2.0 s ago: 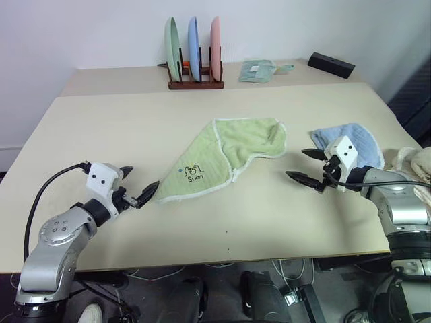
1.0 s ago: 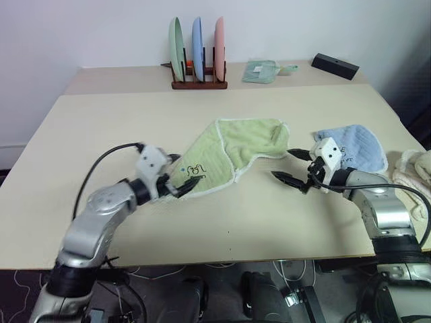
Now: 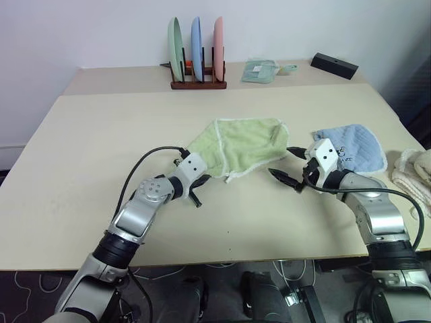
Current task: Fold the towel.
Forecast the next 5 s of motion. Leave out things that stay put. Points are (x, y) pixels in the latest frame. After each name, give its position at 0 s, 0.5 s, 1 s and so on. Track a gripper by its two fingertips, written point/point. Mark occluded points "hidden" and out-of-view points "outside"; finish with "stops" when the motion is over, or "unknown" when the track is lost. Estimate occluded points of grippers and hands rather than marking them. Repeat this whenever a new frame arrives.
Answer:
green towel: (226, 153) (206, 176) (203, 177) (203, 177) (202, 178) (199, 182) (197, 184) (199, 184) (200, 138) (201, 82) (202, 138)
left gripper: (207, 174)/(211, 176) (170, 207)/(172, 209) (163, 193)/(173, 207) (168, 184)/(178, 194) (160, 186)/(164, 189) (147, 209)/(149, 210) (145, 213)/(147, 215) (146, 212)/(147, 213) (134, 146)/(136, 148) (118, 64)/(121, 65) (121, 139)/(131, 145)
right gripper: (286, 148)/(268, 168) (286, 149)/(268, 170) (280, 145)/(262, 167) (279, 149)/(261, 170) (278, 149)/(260, 170) (274, 120)/(255, 139) (257, 133)/(239, 149) (244, 143)/(242, 145) (264, 99)/(261, 103) (288, 47)/(284, 53) (288, 118)/(283, 130)

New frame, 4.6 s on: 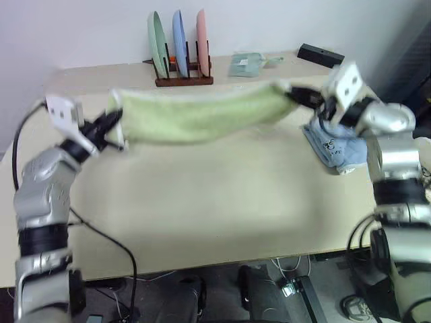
green towel: (200, 116) (202, 143) (205, 171) (205, 182) (207, 166) (210, 146) (210, 157) (210, 162) stops
left gripper: (121, 110)/(123, 111) (121, 146)/(133, 154) (121, 183)/(142, 196) (128, 195)/(145, 207) (137, 170)/(140, 172) (137, 134)/(140, 135) (141, 158)/(143, 160) (136, 172)/(150, 176) (144, 173)/(153, 176) (152, 174)/(156, 176) (149, 162)/(152, 164)
right gripper: (288, 88)/(285, 93) (288, 125)/(283, 139) (287, 163)/(280, 185) (283, 172)/(277, 191) (285, 152)/(281, 156) (287, 127)/(283, 131) (285, 153)/(282, 157) (282, 164)/(279, 169) (280, 167)/(277, 173) (279, 171)/(276, 176) (278, 166)/(275, 171)

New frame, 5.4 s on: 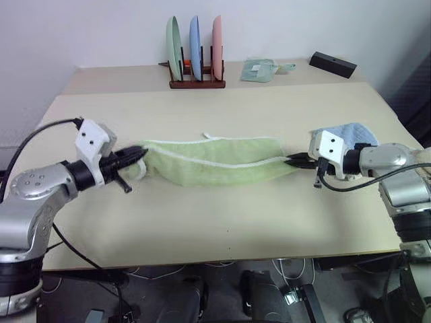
green towel: (210, 162) (203, 44) (211, 152) (213, 176) (212, 172) (211, 168) (211, 168) (212, 168) (209, 168) (201, 168) (202, 168)
left gripper: (145, 147)/(148, 149) (86, 0)/(90, 1) (125, 163)/(128, 165) (134, 191)/(139, 194) (133, 170)/(142, 175) (132, 150)/(145, 156) (98, 176)/(120, 184) (118, 180)/(137, 190) (129, 178)/(134, 181) (107, 176)/(123, 183) (89, 167)/(112, 170)
right gripper: (286, 156)/(284, 161) (309, 0)/(306, 3) (295, 149)/(292, 154) (292, 175)/(289, 182) (287, 157)/(283, 168) (282, 139)/(277, 154) (288, 132)/(279, 155) (284, 131)/(274, 157) (283, 135)/(272, 160) (283, 143)/(271, 167) (283, 181)/(269, 192)

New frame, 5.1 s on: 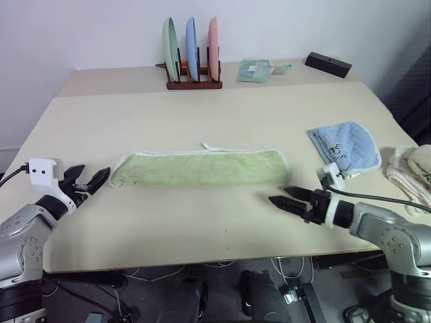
green towel: (202, 168) (202, 168) (200, 168) (202, 168) (237, 167) (210, 171) (210, 171) (210, 170) (211, 171) (211, 171) (207, 171)
left gripper: (86, 165)/(110, 168) (160, 168)/(178, 184) (179, 176)/(196, 194) (181, 174)/(197, 191) (181, 178)/(196, 196) (182, 174)/(199, 192) (180, 178)/(197, 195) (177, 183)/(195, 198) (168, 194)/(190, 205) (147, 192)/(172, 185) (147, 178)/(158, 172)
right gripper: (283, 188)/(268, 197) (273, 171)/(268, 171) (271, 177)/(267, 176) (279, 168)/(275, 168) (316, 158)/(312, 157) (239, 178)/(236, 180) (243, 163)/(238, 174) (247, 149)/(240, 166) (234, 163)/(231, 165) (230, 137)/(221, 158) (230, 142)/(221, 164)

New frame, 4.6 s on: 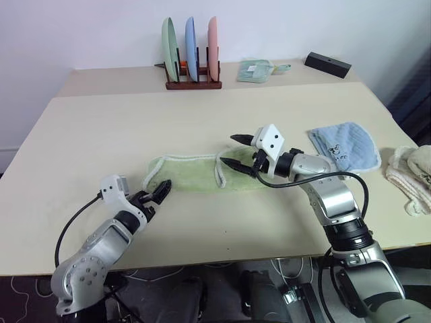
green towel: (211, 171) (206, 170) (194, 166) (196, 166) (205, 168) (206, 169) (206, 172) (206, 171) (206, 171) (165, 168) (114, 164)
left gripper: (148, 191)/(171, 180) (146, 175)/(155, 171) (147, 145)/(151, 144) (191, 153)/(194, 155) (220, 160)/(227, 165) (197, 144)/(206, 150) (188, 168)/(193, 170) (168, 149)/(180, 151) (183, 162)/(190, 161) (150, 168)/(153, 165) (103, 170)/(103, 166)
right gripper: (230, 137)/(220, 158) (231, 143)/(221, 165) (242, 142)/(231, 163) (260, 135)/(247, 153) (268, 130)/(258, 143) (242, 141)/(239, 145) (217, 168)/(214, 170) (229, 157)/(221, 173) (238, 157)/(229, 186) (242, 156)/(232, 187) (244, 153)/(233, 183)

